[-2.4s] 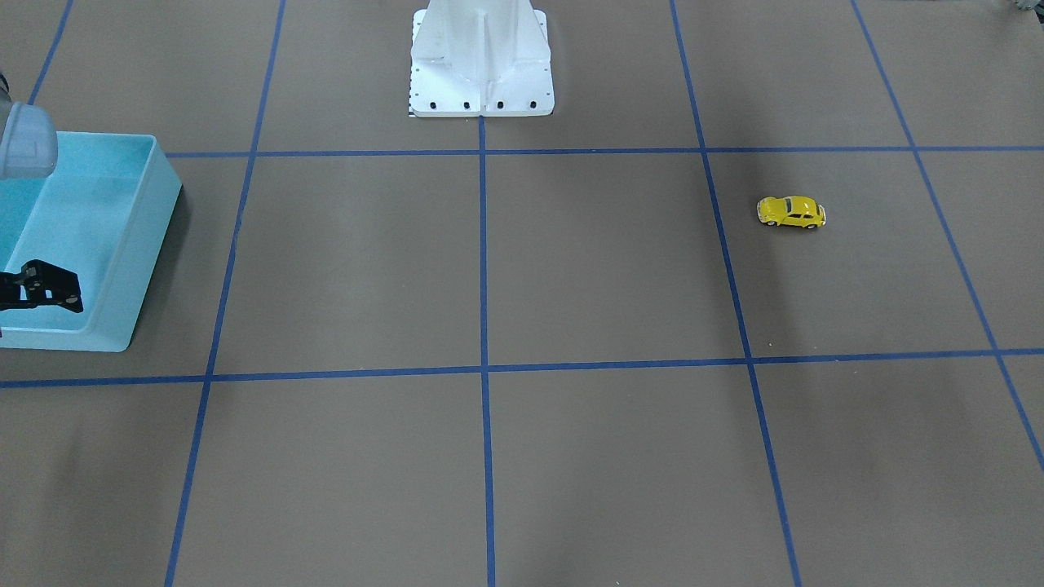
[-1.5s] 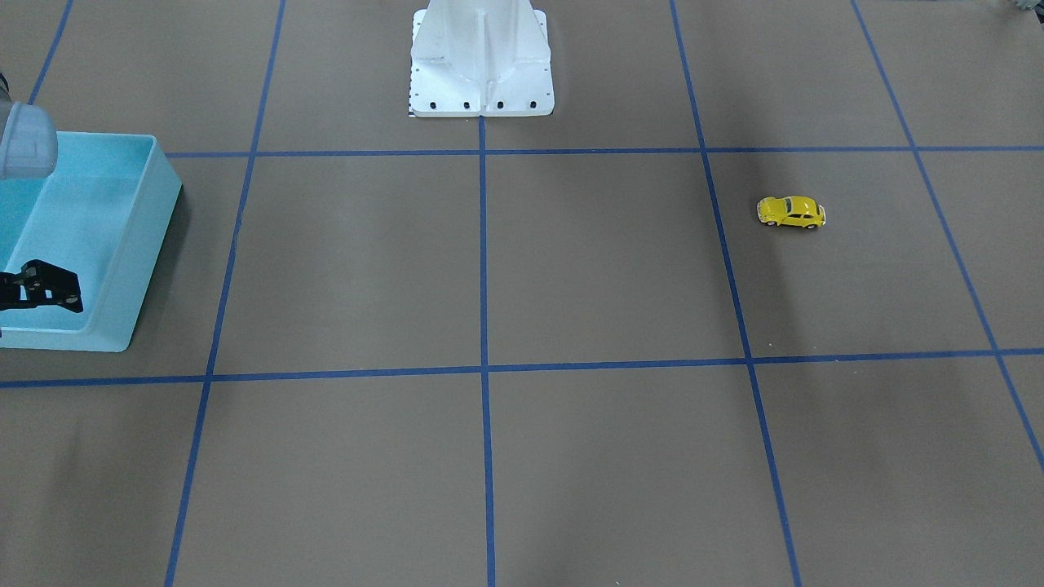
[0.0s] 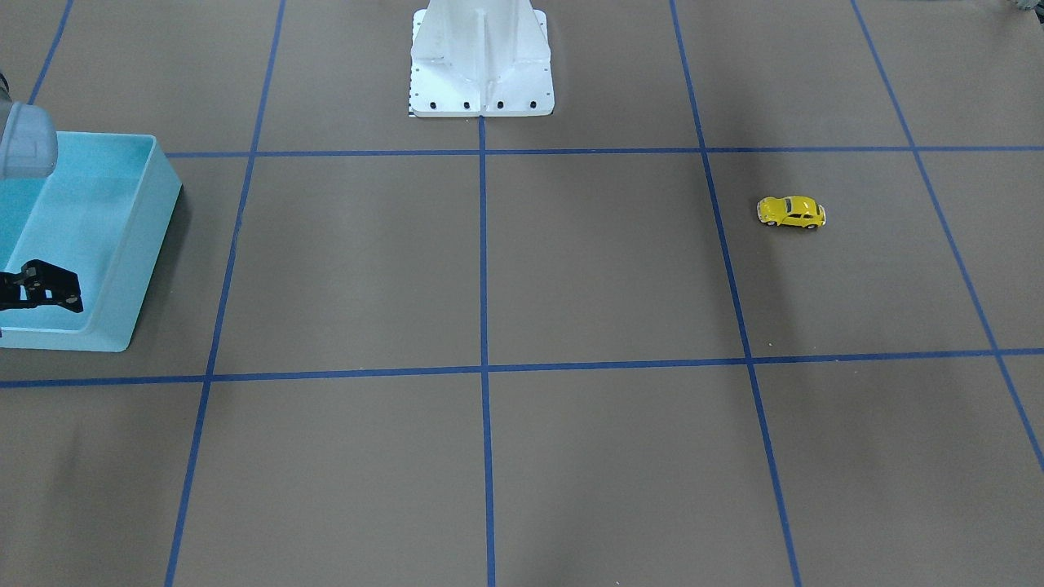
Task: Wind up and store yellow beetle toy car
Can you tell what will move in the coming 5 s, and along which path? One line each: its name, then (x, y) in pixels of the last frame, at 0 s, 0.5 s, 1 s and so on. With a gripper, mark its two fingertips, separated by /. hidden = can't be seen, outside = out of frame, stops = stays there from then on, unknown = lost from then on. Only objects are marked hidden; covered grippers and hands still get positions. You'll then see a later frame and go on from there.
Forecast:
robot's left gripper: outside outside outside (1042, 206)/(976, 169) (939, 211)/(888, 166) (855, 190)/(821, 142) (826, 193)/(800, 147) (820, 205)/(803, 160) (815, 221)/(801, 176) (789, 215)/(780, 170) (778, 212)/(772, 167)

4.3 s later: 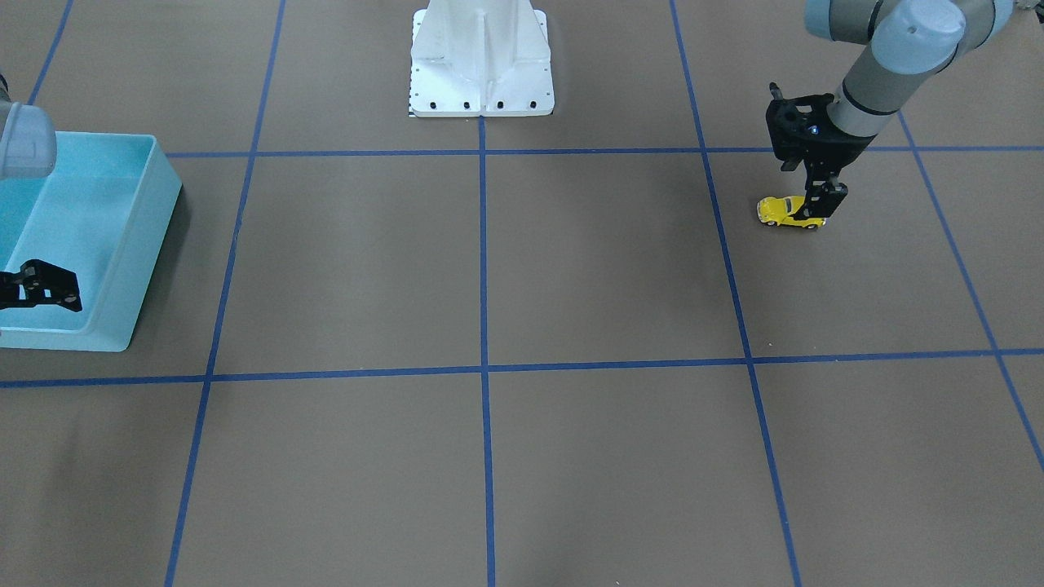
robot's left gripper: (798, 218)/(787, 173) (779, 211)/(772, 166) (781, 215)/(775, 171) (785, 221)/(778, 178) (783, 229)/(775, 185) (783, 232)/(776, 188) (775, 234)/(770, 190) (770, 233)/(765, 189) (771, 232)/(766, 189) (772, 229)/(767, 192) (771, 220)/(769, 196)

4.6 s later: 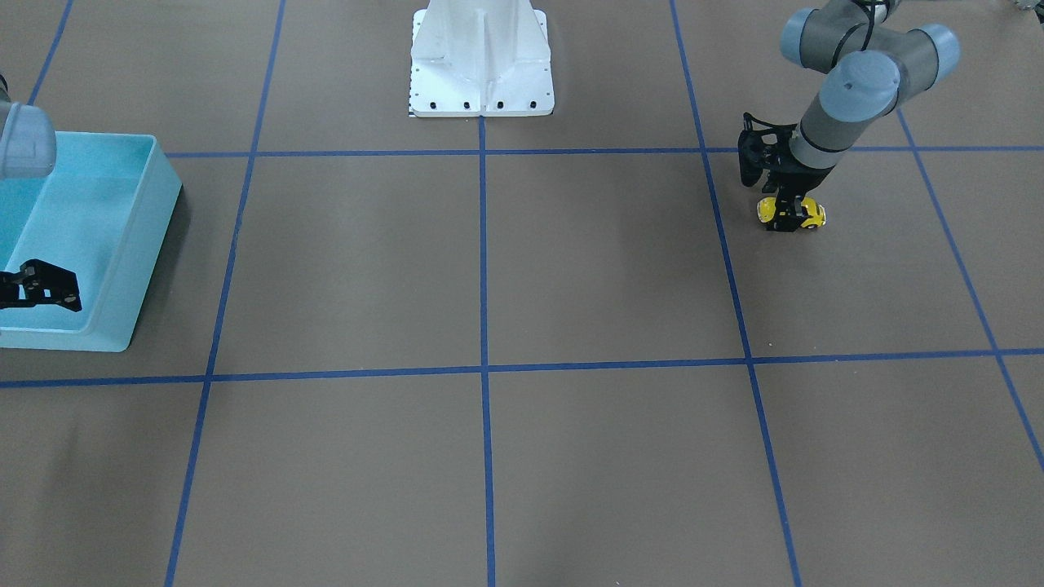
robot's left gripper: (771, 228)/(767, 194) (771, 219)/(769, 195) (763, 217)/(761, 193) (755, 219)/(754, 195) (754, 216)/(752, 193) (760, 214)/(756, 190) (759, 214)/(755, 191) (758, 219)/(754, 196) (763, 218)/(759, 194) (768, 216)/(763, 192) (772, 219)/(768, 195)

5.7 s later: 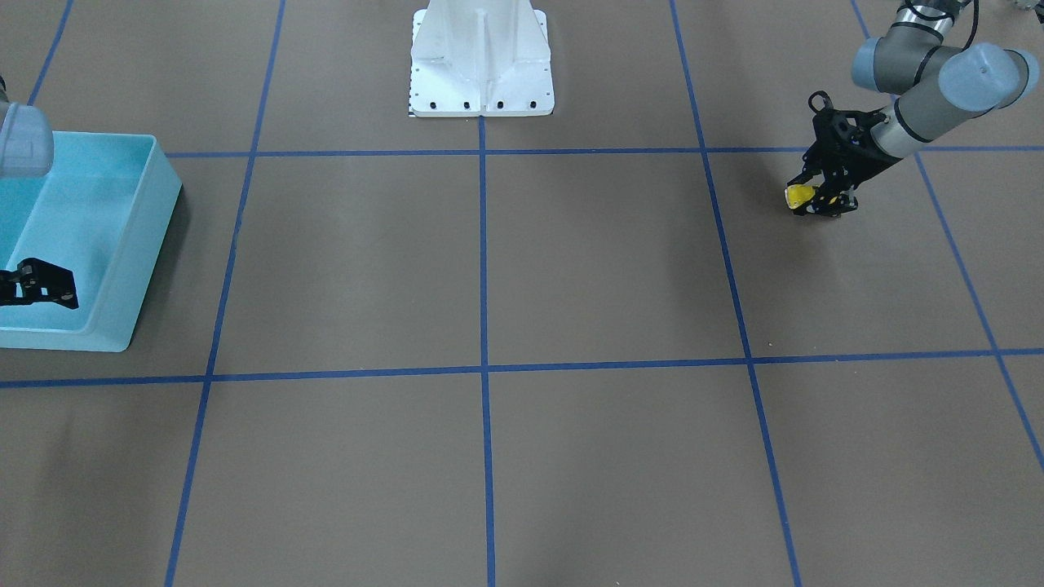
yellow beetle toy car: (816, 199) (827, 200) (838, 201) (848, 201) (859, 202) (841, 203) (786, 204) (678, 206) (556, 208) (510, 209) (507, 209)
robot's left gripper: (794, 213)/(789, 189) (806, 213)/(801, 189) (817, 215)/(812, 192) (829, 217)/(823, 194) (840, 217)/(833, 194) (849, 218)/(840, 191) (863, 219)/(849, 177) (865, 219)/(850, 177) (863, 218)/(842, 175) (880, 224)/(848, 182) (920, 229)/(878, 194)
robot's right gripper: (80, 302)/(7, 325) (80, 302)/(7, 325) (80, 302)/(7, 325) (80, 302)/(7, 325) (80, 302)/(7, 325) (80, 302)/(7, 325) (80, 302)/(7, 325) (80, 302)/(7, 325) (82, 303)/(8, 326) (90, 304)/(17, 329) (133, 299)/(64, 334)

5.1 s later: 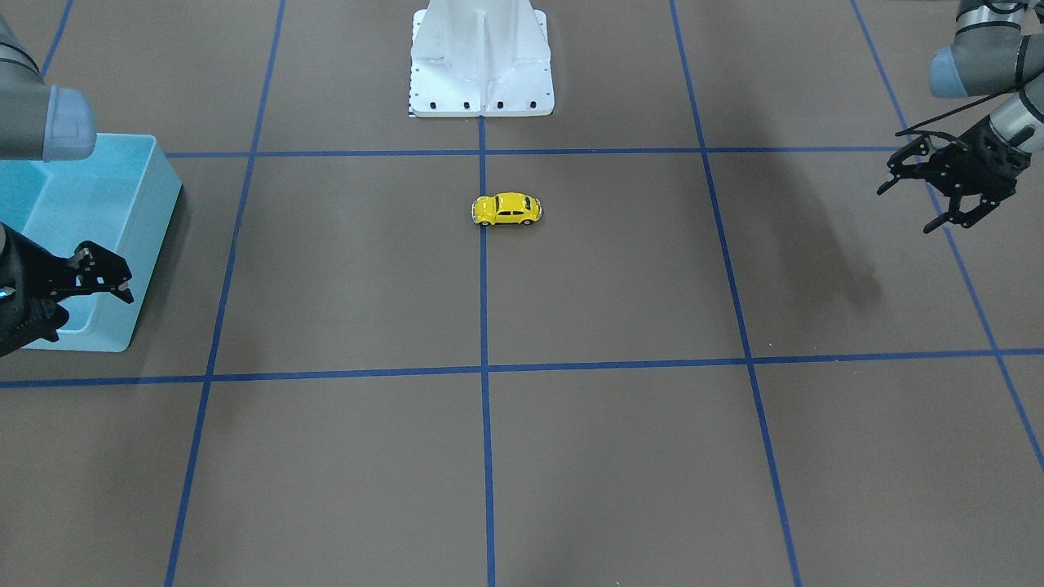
robot's left gripper: (932, 229)/(887, 196) (988, 223)/(937, 199) (1033, 205)/(979, 192) outside/(1020, 170) outside outside outside outside outside outside outside
robot's right gripper: (161, 295)/(96, 331) (282, 275)/(229, 316) (378, 211)/(337, 255) (425, 164)/(396, 206) (469, 146)/(454, 188) (488, 171)/(481, 212) (507, 181)/(504, 222) (510, 191)/(509, 230) (510, 196)/(510, 233) (513, 202)/(512, 233) (514, 202)/(514, 224)

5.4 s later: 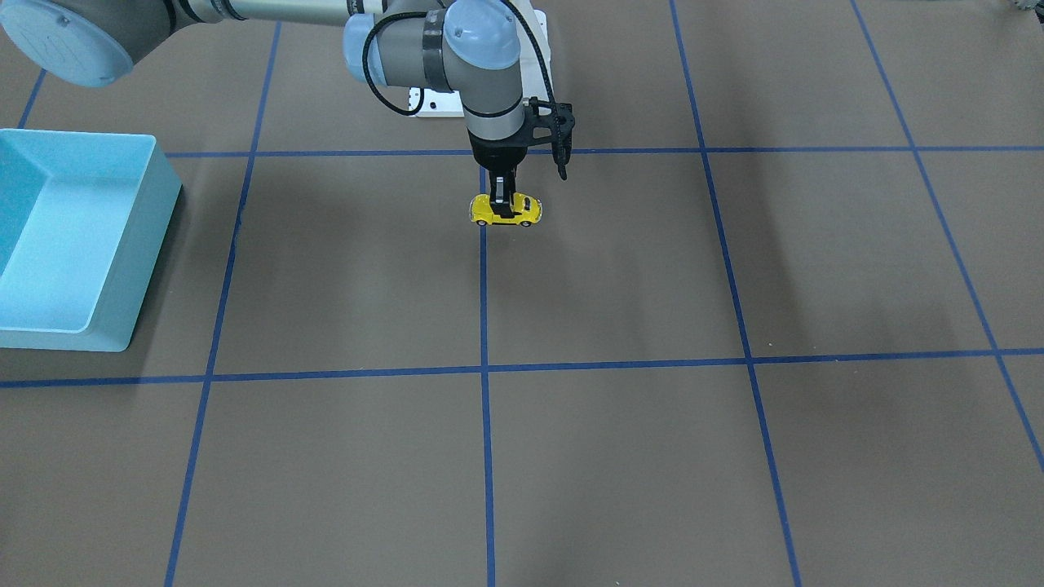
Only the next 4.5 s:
yellow beetle toy car: (506, 209) (397, 222) (289, 236) (128, 214) (83, 215) (75, 226) (69, 237) (75, 240) stops
robot's right gripper: (512, 197)/(511, 217) (454, 189)/(450, 210) (316, 218)/(306, 243) (134, 205)/(123, 231) (60, 194)/(51, 219) (58, 223)/(49, 247) (76, 221)/(69, 244) (80, 209)/(69, 252) (86, 199)/(70, 253) (15, 212)/outside

